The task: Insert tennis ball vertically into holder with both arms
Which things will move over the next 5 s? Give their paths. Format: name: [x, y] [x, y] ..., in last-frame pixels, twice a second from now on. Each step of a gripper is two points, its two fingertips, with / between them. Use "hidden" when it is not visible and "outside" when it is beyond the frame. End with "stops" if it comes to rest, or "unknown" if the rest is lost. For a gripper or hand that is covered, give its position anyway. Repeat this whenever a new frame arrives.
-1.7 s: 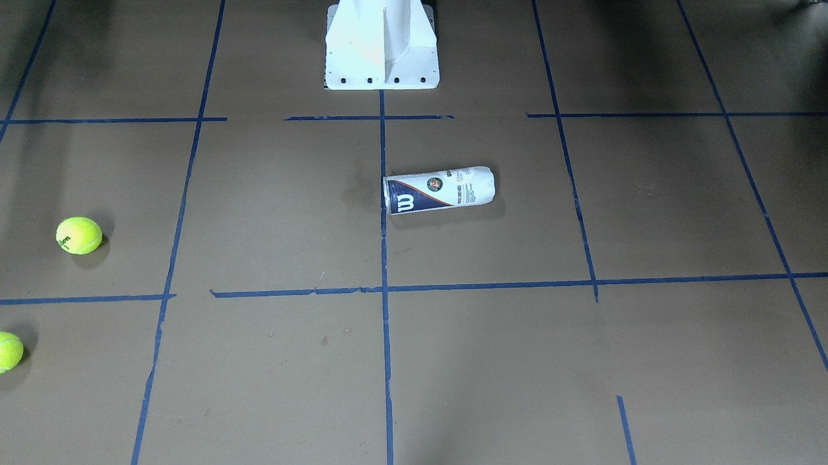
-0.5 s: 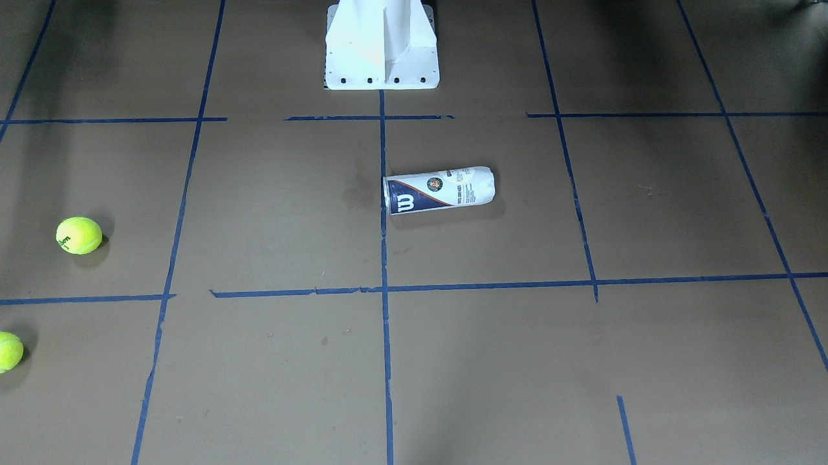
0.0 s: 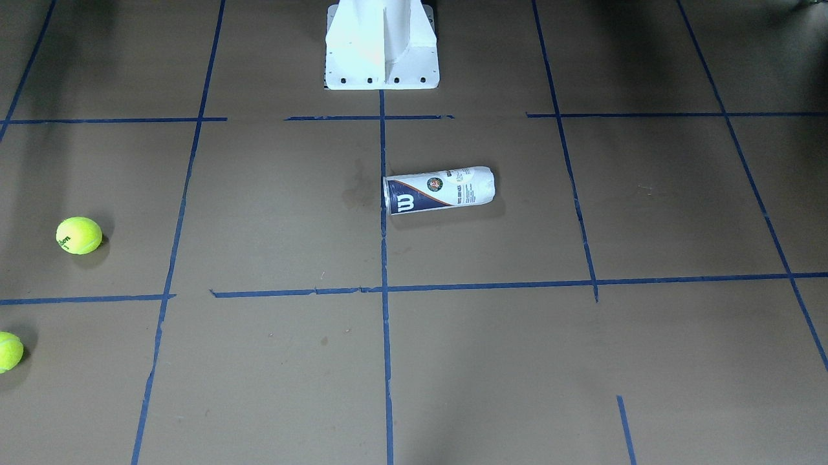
robot's left gripper: outside outside/[799, 181] [705, 197]/[653, 154] [529, 176]/[500, 126] [452, 160]/[428, 114] [421, 176]/[403, 135] [411, 193]/[398, 157] [409, 194]/[398, 160] [408, 201]/[399, 168] [404, 206]/[395, 174] [408, 216]/[399, 186]

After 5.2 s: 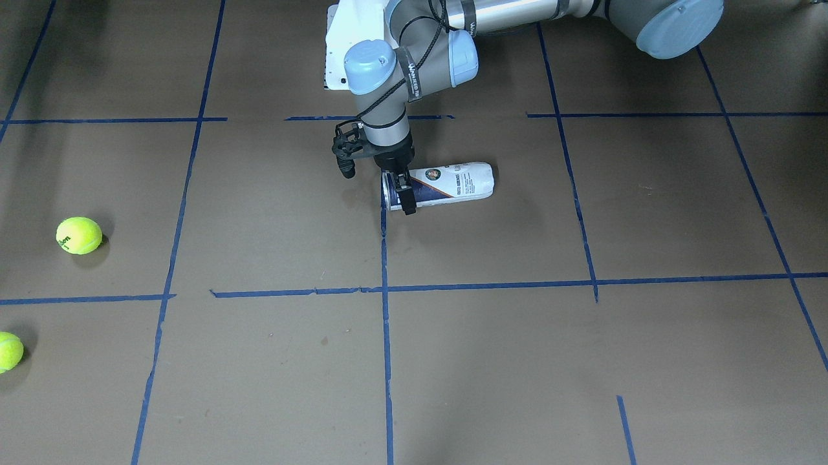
clear tennis ball can: [437, 186] [424, 179] [411, 172] [374, 154] [335, 136] [350, 148] [374, 166] [385, 188] stops
robot's left gripper: [410, 216]/[402, 189] [404, 210]/[397, 187] [377, 200]/[370, 178] [328, 186]/[313, 162] [310, 142]/[290, 111] [335, 126]/[318, 99] [370, 183]/[351, 157] [382, 208]/[361, 180] [384, 208]/[364, 181] [384, 200]/[363, 170] [394, 205]/[372, 174]

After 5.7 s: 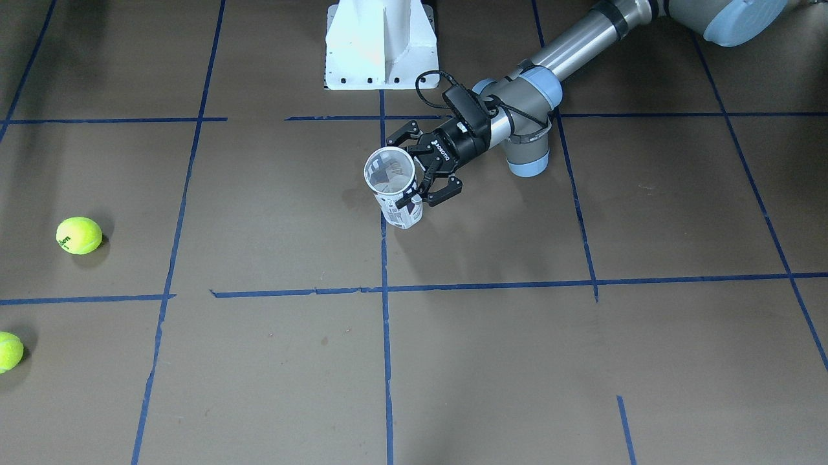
robot's left gripper: [394, 207]/[372, 175] [387, 212]/[363, 179] [392, 215]/[367, 180] [399, 218]/[372, 182] [404, 220]/[375, 181] [403, 222]/[374, 183] [403, 226]/[374, 188] stops
robot's right gripper: outside outside outside outside outside outside outside outside outside [46, 205]/outside [60, 221]/[2, 238]

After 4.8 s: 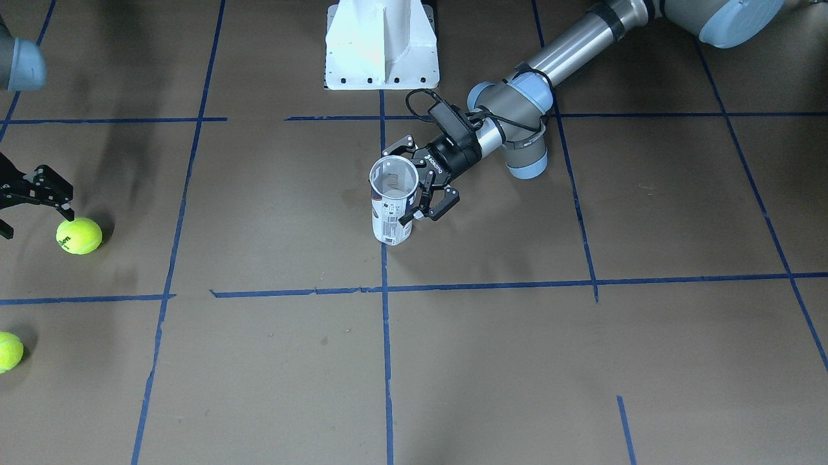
yellow tennis ball: [79, 235] [79, 235] [79, 235] [80, 235] [81, 235] [107, 224] [155, 203] [217, 185] [294, 172] [372, 158] [394, 157]
robot's right gripper: [55, 219]/outside [72, 222]/[16, 239] [89, 234]/[36, 251] [94, 234]/[41, 251] [85, 240]/[47, 252] [102, 232]/[64, 245] [157, 221]/[118, 233] [249, 157]/[206, 166] [354, 136]/[310, 144] [415, 152]/[370, 157] [423, 161]/[379, 165]

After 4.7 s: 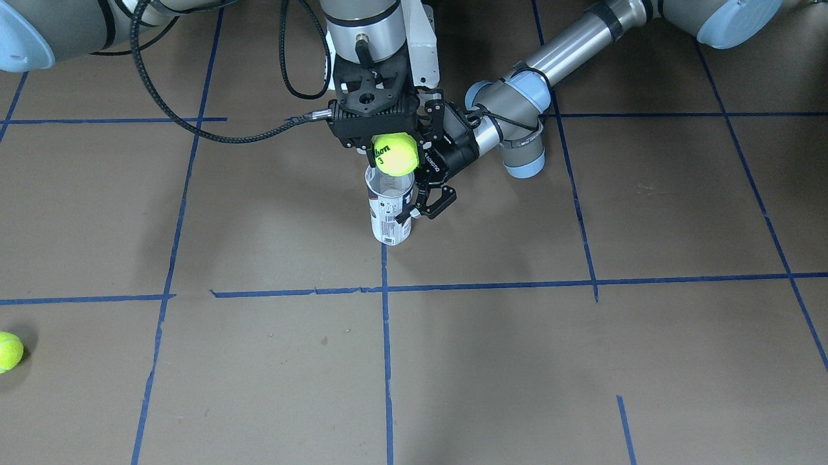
yellow tennis ball: [396, 154] [394, 159] [392, 173] [392, 210] [392, 227] stops
robot's right gripper: [422, 157]/[377, 161] [420, 163]/[377, 166] [415, 168]/[373, 170] [418, 166]/[363, 169] [421, 163]/[360, 167] [399, 161]/[338, 167] [305, 197]/[238, 209] [158, 234]/[81, 255] [48, 285]/outside outside outside

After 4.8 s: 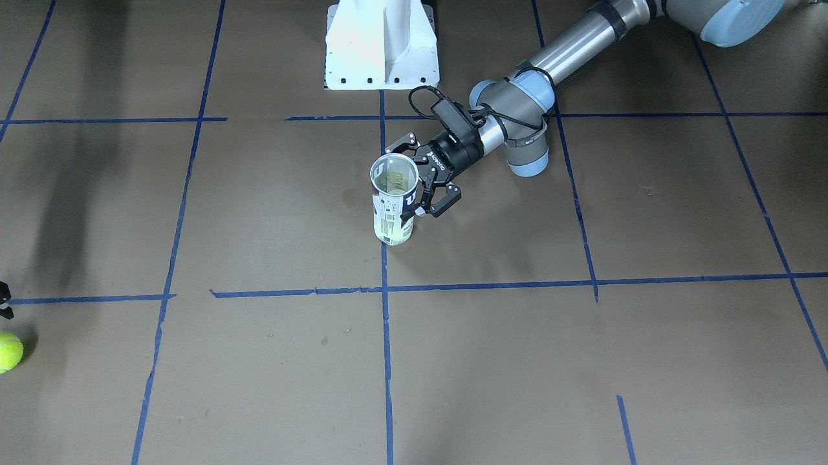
yellow tennis ball: [1, 353] [1, 353] [1, 353] [1, 354] [0, 357] [0, 361] [85, 308] [188, 242] [290, 177] [343, 146] [376, 128]
robot's right gripper: outside outside outside outside outside outside [11, 328]/outside [145, 264]/[96, 277] [307, 173]/[261, 180] [385, 123]/[343, 126] [404, 120]/[363, 124]

